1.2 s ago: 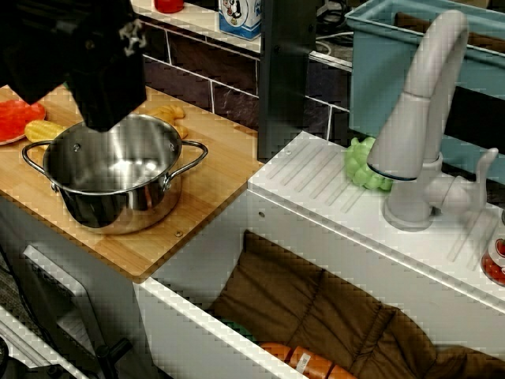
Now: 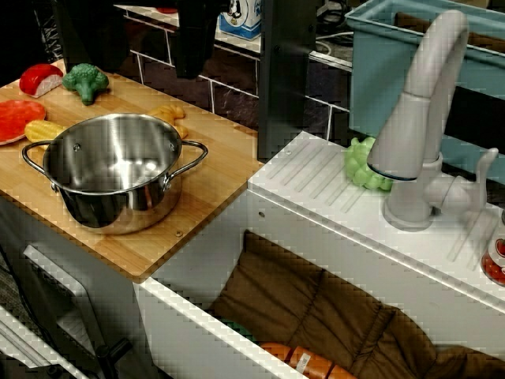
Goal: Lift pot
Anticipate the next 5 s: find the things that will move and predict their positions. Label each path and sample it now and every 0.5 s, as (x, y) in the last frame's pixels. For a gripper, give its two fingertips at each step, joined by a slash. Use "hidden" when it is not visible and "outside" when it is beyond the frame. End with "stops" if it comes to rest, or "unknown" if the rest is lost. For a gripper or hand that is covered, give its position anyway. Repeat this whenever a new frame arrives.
steel pot: (114, 172) (114, 172) (114, 172) (114, 172) (114, 172) (114, 174) (114, 177) (114, 177) (90, 189) (92, 160) (95, 131)
black robot gripper: (110, 69)/(188, 76) (122, 84)/(180, 101) (117, 96)/(167, 111) (107, 134)/(146, 154) (92, 158)/(128, 182) (94, 180)/(131, 206) (110, 205)/(148, 236) (115, 207)/(151, 234) (121, 220)/(137, 231) (131, 188)/(147, 199) (142, 156)/(158, 166)

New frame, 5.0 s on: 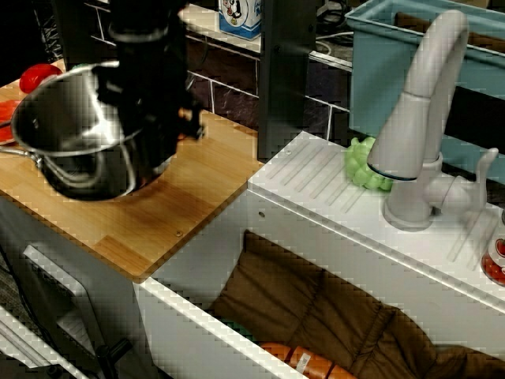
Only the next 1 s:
steel pot: (95, 131) (110, 101) (125, 72)
black robot gripper: (142, 156)/(158, 166) (156, 124)/(172, 135) (170, 93)/(187, 103)

